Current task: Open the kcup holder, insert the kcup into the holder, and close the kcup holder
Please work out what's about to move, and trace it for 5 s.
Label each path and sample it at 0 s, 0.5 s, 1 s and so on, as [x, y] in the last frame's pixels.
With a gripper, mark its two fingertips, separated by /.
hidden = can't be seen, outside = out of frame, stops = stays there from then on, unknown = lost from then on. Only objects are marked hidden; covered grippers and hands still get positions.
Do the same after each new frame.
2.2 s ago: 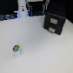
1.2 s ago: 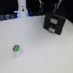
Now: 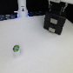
black k-cup holder drawer with silver handle: [55, 19] [55, 19] [55, 19] [55, 19] [55, 19] [55, 20] [55, 21] [54, 23] [54, 24] [53, 27] [53, 27]
robot gripper: [50, 11]/[60, 14] [51, 16]/[60, 19] [51, 19]/[59, 23] [51, 20]/[59, 23] [51, 21]/[58, 23] [50, 23]/[58, 25] [50, 25]/[57, 27] [48, 28]/[56, 30] [47, 31]/[56, 34] [46, 34]/[55, 37] [44, 35]/[55, 41]

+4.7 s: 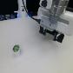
robot gripper: [45, 35]/[54, 39] [44, 35]/[56, 42] [40, 32]/[50, 42] [36, 31]/[43, 43] [32, 32]/[35, 46] [28, 35]/[28, 50] [23, 39]/[23, 53] [19, 43]/[17, 57] [16, 46]/[14, 58] [16, 47]/[15, 58] [17, 48]/[15, 57]

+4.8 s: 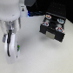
white k-cup with green lid: [17, 51] [17, 51] [17, 51] [21, 43] [27, 34] [33, 24] [41, 15] [49, 10] [53, 9] [55, 11] [55, 15]
robot gripper: [17, 48]/[15, 58] [17, 48]/[15, 57] [17, 48]/[16, 56] [21, 40]/[21, 47] [25, 30]/[27, 36] [31, 20]/[34, 25] [38, 10]/[43, 15] [45, 6]/[52, 9] [49, 6]/[56, 9] [52, 9]/[58, 11] [52, 13]/[58, 15]

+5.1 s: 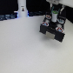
white k-cup with green lid: [55, 16] [54, 19] [53, 22] [53, 24] [53, 24] [53, 24] [53, 24] [53, 24] hidden hidden hidden
black k-cup holder drawer with silver handle: [53, 27] [53, 27] [53, 27] [53, 27] [53, 27] [53, 27] [53, 27] [53, 27] [53, 27] [53, 26] [54, 24]
robot gripper: [52, 14]/[58, 16] [51, 16]/[58, 18] [50, 19]/[57, 21] [49, 20]/[59, 23] [50, 19]/[61, 22] [47, 20]/[60, 24] [45, 27]/[58, 33] [44, 33]/[56, 40] [44, 36]/[57, 40] [46, 36]/[57, 38] [49, 34]/[59, 34]

